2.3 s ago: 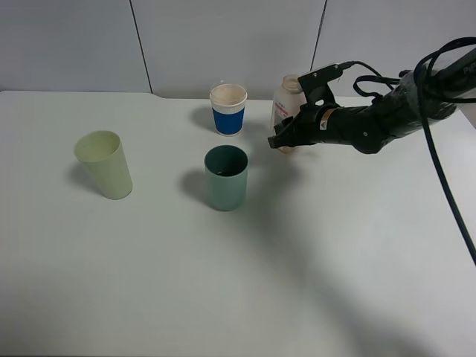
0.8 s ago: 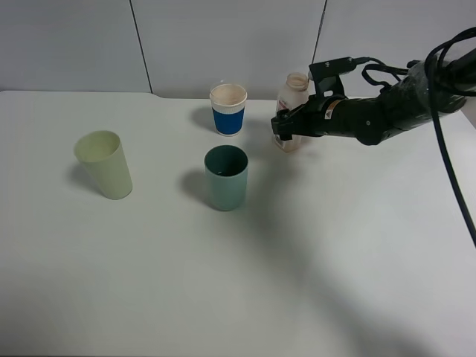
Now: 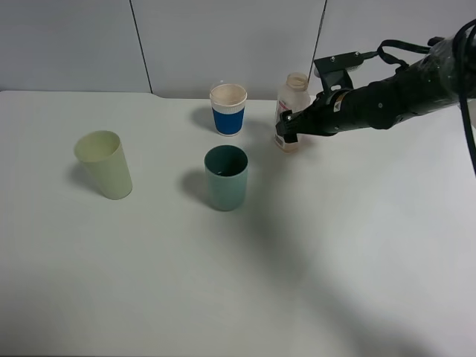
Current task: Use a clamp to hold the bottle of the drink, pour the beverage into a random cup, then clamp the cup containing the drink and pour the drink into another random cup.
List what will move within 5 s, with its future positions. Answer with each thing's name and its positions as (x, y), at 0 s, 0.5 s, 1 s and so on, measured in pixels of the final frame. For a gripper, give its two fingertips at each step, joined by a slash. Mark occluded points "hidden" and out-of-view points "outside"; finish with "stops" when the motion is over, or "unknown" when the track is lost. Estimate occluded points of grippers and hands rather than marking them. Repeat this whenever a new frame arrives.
right gripper: (277, 129)/(283, 115) (286, 108)/(293, 91) (307, 75)/(316, 54) (343, 47)/(350, 28) (404, 40)/(405, 28) outside outside outside outside outside outside

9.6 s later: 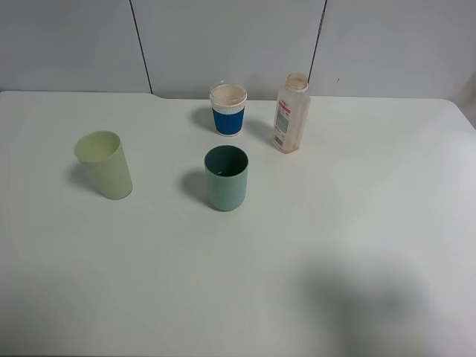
left gripper: outside outside (16, 152)/(14, 139) (41, 157)/(40, 146) (91, 162)/(92, 151) (147, 184)/(149, 174) (181, 191)/(181, 182) (193, 196)/(181, 183) (203, 202)/(178, 183) (212, 208)/(173, 180) (217, 217)/(168, 181)

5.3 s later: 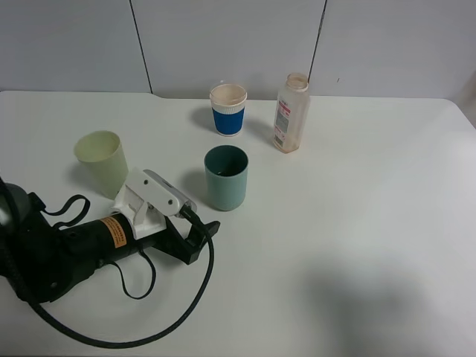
teal cup: (226, 178) (226, 178) (226, 178) (226, 178) (226, 178) (226, 178) (228, 178) (230, 178) (229, 169) (225, 148) (209, 124)
left gripper: (219, 224)/(168, 186) (228, 217)/(176, 180) (242, 204)/(189, 171) (255, 192)/(201, 161) (261, 193)/(206, 162) (262, 196)/(209, 167) (259, 196)/(212, 170) (257, 194)/(214, 171) (257, 186)/(213, 163) (256, 166)/(210, 146) (242, 143)/(194, 124)

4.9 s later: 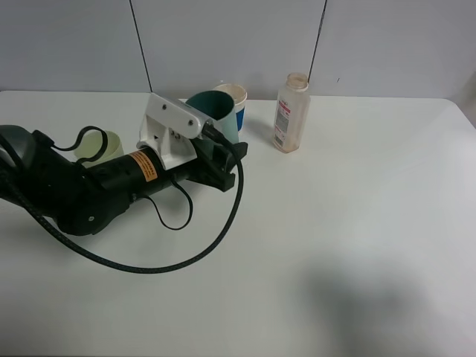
teal cup: (213, 127) (185, 105) (150, 86) (121, 76) (92, 67) (52, 66) (16, 77) (20, 82) (23, 88) (29, 93) (40, 99)
left gripper: (247, 147)/(199, 127) (217, 126)/(169, 107) (182, 109)/(135, 89) (156, 99)/(106, 80) (130, 89)/(78, 71) (93, 89)/(39, 71) (58, 100)/(4, 80) (58, 105)/(5, 81) (59, 111)/(5, 81) (62, 117)/(10, 82) (71, 121)/(20, 84)

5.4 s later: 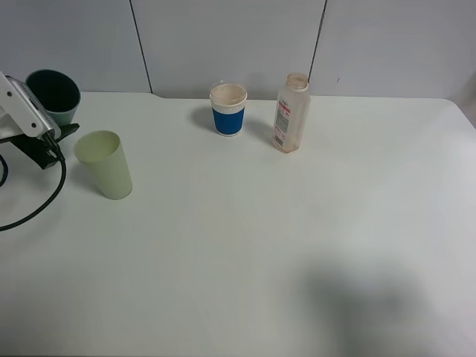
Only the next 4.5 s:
teal cup: (49, 103) (51, 105) (50, 103) (49, 101) (54, 106) (58, 104) (59, 104) (59, 105) (59, 103) (58, 100)
left gripper: (78, 126)/(28, 85) (79, 126)/(31, 84) (78, 124)/(34, 82) (77, 123)/(35, 80) (81, 126)/(40, 84) (84, 123)/(46, 81) (83, 124)/(52, 80) (80, 125)/(57, 79) (77, 125)/(59, 77) (75, 123)/(58, 73)

